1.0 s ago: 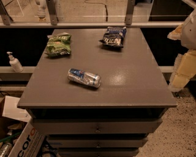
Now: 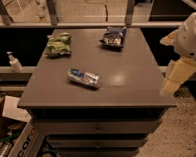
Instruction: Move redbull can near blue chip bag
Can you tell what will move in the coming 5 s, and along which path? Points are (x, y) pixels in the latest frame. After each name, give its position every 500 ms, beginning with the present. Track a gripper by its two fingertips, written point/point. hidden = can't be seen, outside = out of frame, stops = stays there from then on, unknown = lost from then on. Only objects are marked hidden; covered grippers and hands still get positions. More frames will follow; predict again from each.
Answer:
redbull can: (84, 78) (84, 78) (84, 78) (84, 78) (84, 78) (84, 78) (84, 78) (79, 79) (71, 80) (74, 78) (91, 67)
robot gripper: (163, 94)/(160, 42) (142, 102)/(141, 52) (121, 105)/(123, 58) (115, 105)/(119, 59) (108, 105)/(115, 60) (100, 105)/(109, 62) (88, 103)/(100, 63) (78, 98)/(87, 72) (74, 94)/(81, 79) (78, 90)/(85, 77) (95, 78)/(102, 66)

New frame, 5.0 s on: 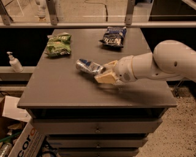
redbull can: (91, 67) (108, 58) (109, 58) (111, 55) (113, 50) (115, 45) (116, 41) (114, 43) (112, 47) stops
blue chip bag: (114, 37) (114, 37) (114, 37) (114, 37) (114, 36) (116, 35) stops
robot gripper: (95, 78)/(102, 66) (112, 67)/(120, 57) (112, 67)/(120, 57) (113, 64)/(120, 54) (115, 59)/(122, 51) (116, 54)/(123, 45) (118, 50)/(124, 41) (116, 51)/(124, 41) (114, 58)/(127, 38) (117, 59)/(135, 34) (124, 56)/(142, 33)

